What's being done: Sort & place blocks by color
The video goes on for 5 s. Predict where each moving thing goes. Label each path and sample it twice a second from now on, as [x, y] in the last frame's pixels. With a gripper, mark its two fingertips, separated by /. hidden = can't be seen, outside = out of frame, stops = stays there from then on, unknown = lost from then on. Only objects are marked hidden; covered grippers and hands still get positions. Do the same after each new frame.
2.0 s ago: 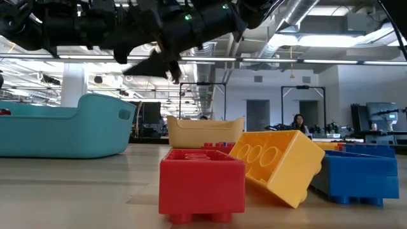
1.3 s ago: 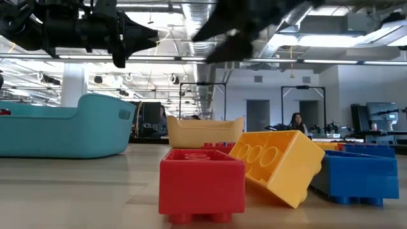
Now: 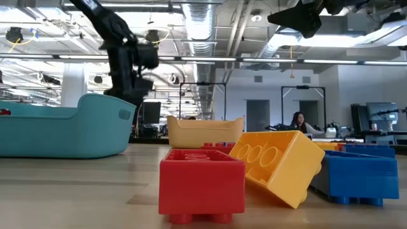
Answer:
red block: hidden hidden hidden hidden hidden [195, 32] [223, 3] hidden hidden hidden hidden
robot's left gripper: [122, 123]/[131, 126] [114, 131]/[122, 134] [116, 131]/[124, 133] [113, 145]/[119, 148] [133, 114]/[139, 111] [200, 24]/[198, 9] [260, 10]/outside outside outside outside outside
robot's right gripper: outside/[267, 20] outside/[267, 21] outside/[267, 23] outside/[268, 23] outside/[267, 23] outside/[267, 16] outside outside stops

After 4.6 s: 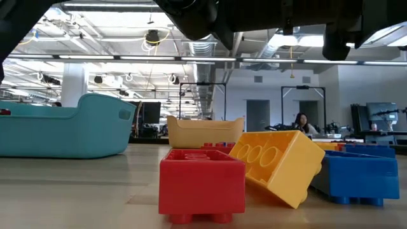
robot's left gripper: outside outside outside outside outside outside [343, 13]/outside [269, 49]/[290, 16] [256, 72]/[280, 50] [245, 82]/[269, 68] [250, 90]/[270, 86]

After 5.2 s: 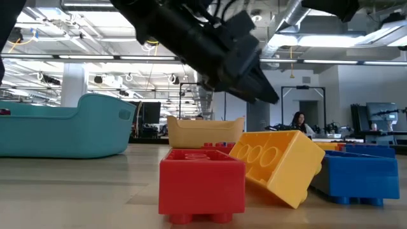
blue block: [237, 149] [237, 149] [235, 149] [231, 149] stops
robot's left gripper: [256, 99]/[277, 100] [267, 111]/[281, 123] [269, 134]/[278, 149] [271, 139]/[280, 154] [276, 144]/[279, 149] [286, 125]/[289, 130] [264, 133]/[277, 141] [264, 137]/[279, 144] [267, 155]/[283, 163] [274, 144]/[286, 150] [266, 138]/[278, 146]

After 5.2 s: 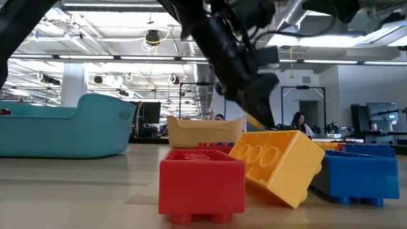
yellow block: [258, 120] [240, 112] [222, 105] [204, 97] [203, 98] hidden hidden hidden hidden hidden hidden
robot's left gripper: [257, 117]/[269, 124] [238, 99]/[249, 102] [212, 92]/[224, 93] [202, 98]/[215, 98] [200, 100]/[214, 100] [198, 101]/[216, 101] [217, 60]/[234, 53] [218, 14]/outside [207, 41]/[211, 13] [209, 40]/[211, 8] [227, 95]/[236, 95]

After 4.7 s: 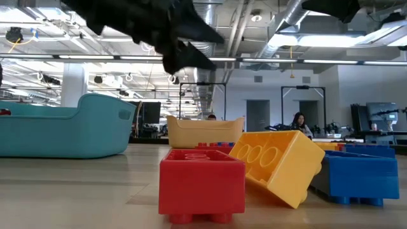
blue block: [228, 149] [228, 149] [228, 149] [228, 149] [228, 149] hidden hidden [211, 55] [166, 45] [117, 48] [93, 81]
red block: [215, 150] [215, 150] [214, 150] [212, 151] [212, 151] [211, 151] [205, 151] stops
robot's left gripper: [217, 67]/[224, 45] [229, 103]/[235, 113] [227, 127]/[228, 142] [228, 126]/[229, 143] [239, 117]/[242, 130] [242, 144]/[247, 157] [240, 153]/[242, 159] [224, 71]/[226, 71] [163, 30]/[163, 29] [121, 63]/[119, 62] [102, 71]/[98, 62]

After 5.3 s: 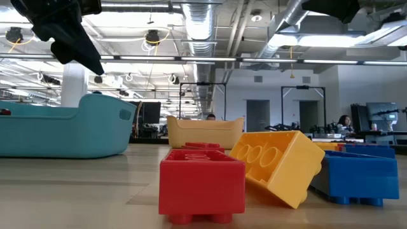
red block: [203, 151] [203, 151] [203, 151] [203, 151] [203, 151] [203, 151] [203, 151] [203, 151] [203, 151] [205, 151] [214, 151]
robot's left gripper: [102, 72]/[99, 60] [120, 51]/[116, 33] [149, 33]/[147, 17] [181, 67]/[181, 52] [198, 99]/[202, 88] [202, 113]/[209, 108] [203, 105]/[207, 103] [201, 103]/[208, 98] [196, 116]/[212, 107] [202, 141]/[221, 136] [198, 158]/[215, 164]

